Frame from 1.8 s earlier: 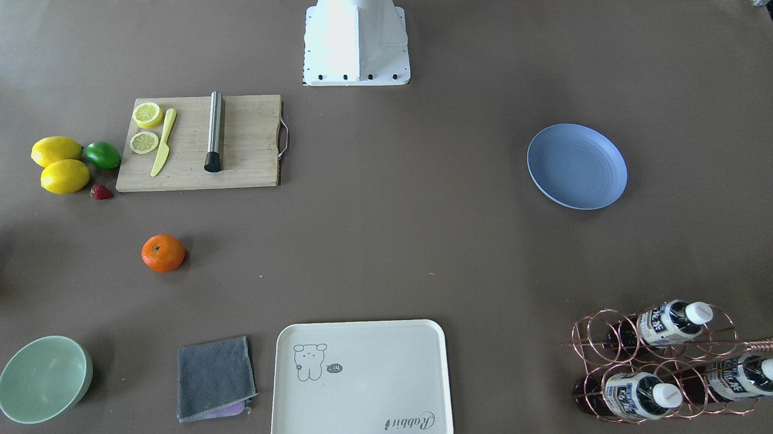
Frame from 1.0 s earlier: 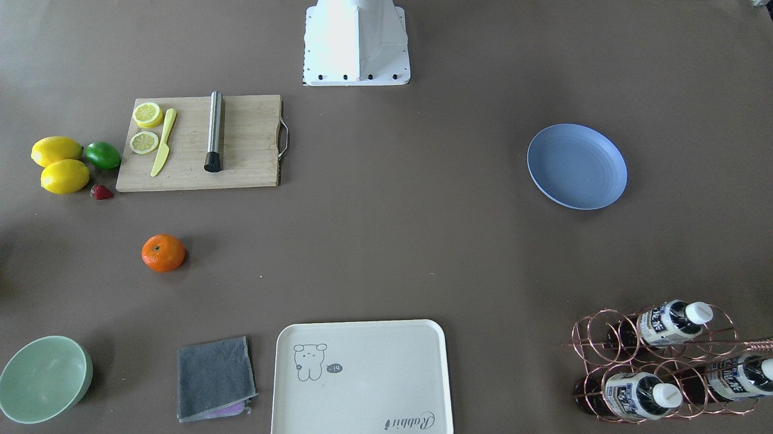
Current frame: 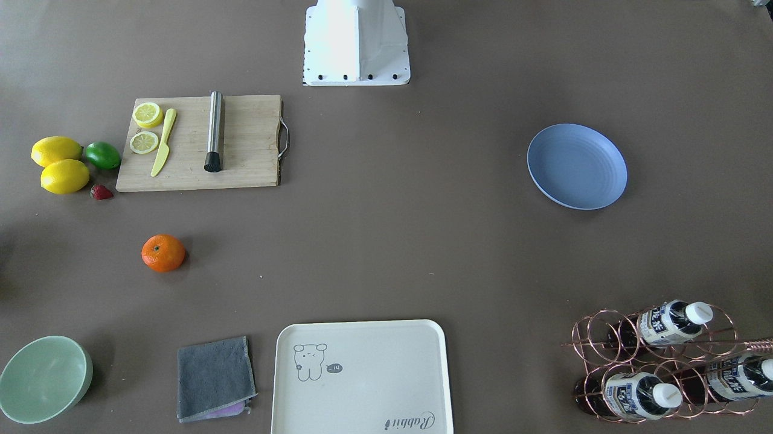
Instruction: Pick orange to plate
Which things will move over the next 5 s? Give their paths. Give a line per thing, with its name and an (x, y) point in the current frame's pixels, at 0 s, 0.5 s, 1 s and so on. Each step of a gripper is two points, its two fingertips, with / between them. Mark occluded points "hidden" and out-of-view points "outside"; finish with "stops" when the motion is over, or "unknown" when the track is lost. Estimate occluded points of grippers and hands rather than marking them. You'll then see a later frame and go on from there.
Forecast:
blue plate: (577, 166) (577, 166) (577, 166) (577, 166) (577, 166) (577, 166) (577, 166) (577, 166) (565, 158) (550, 157) (444, 191)
robot's left gripper: outside outside outside/(771, 153) (767, 189)/(723, 176) (691, 187)/(654, 177) (651, 185)/(619, 175) (637, 182)/(611, 172) (623, 179)/(608, 173) (609, 169)/(608, 169) (573, 178)/(571, 178) (497, 207)/(496, 207)

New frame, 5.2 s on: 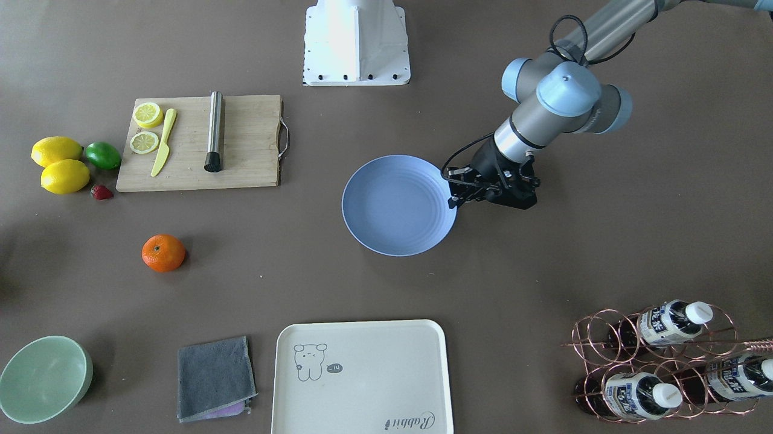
blue plate: (400, 205) (384, 204) (367, 202) (359, 201) stops
orange: (163, 253) (163, 253) (163, 253) (163, 253) (163, 253) (163, 253) (163, 253) (163, 253) (189, 246) (253, 228) (318, 210)
robot's left gripper: (453, 208)/(451, 208) (410, 200)/(408, 200) (416, 205)/(405, 204) (479, 215)/(441, 210) (617, 217)/(568, 209) outside/(721, 189) outside/(760, 171) outside/(762, 170) outside/(761, 169) outside/(761, 167) outside/(760, 162)
robot's right gripper: outside outside outside (44, 231)/outside (121, 241)/(72, 241) (158, 255)/(110, 254) (179, 255)/(133, 255) (187, 253)/(141, 254) (192, 256)/(155, 256) (250, 249)/(215, 245) (336, 218)/(304, 209)

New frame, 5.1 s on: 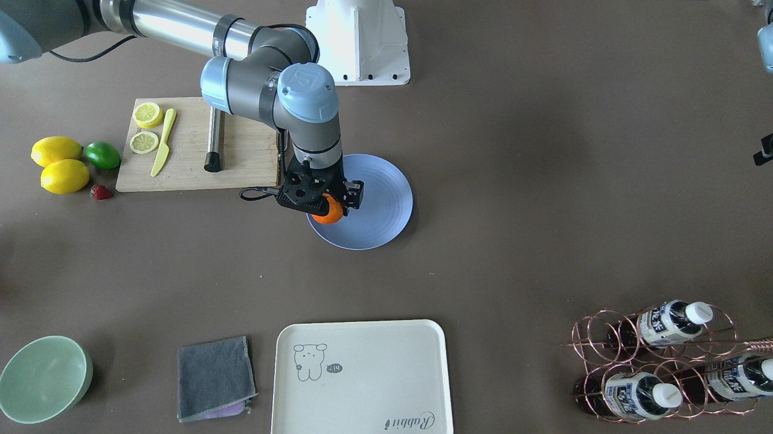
orange: (326, 207) (351, 194) stops
robot's left gripper: outside/(760, 162) outside/(760, 159) outside/(759, 158) outside/(759, 155) outside/(769, 153) outside outside stops
robot's right gripper: (344, 214)/(311, 206) (370, 201)/(339, 193) (376, 199)/(341, 191) (351, 216)/(308, 208) (188, 252)/(136, 252) (2, 235)/outside outside outside outside outside outside

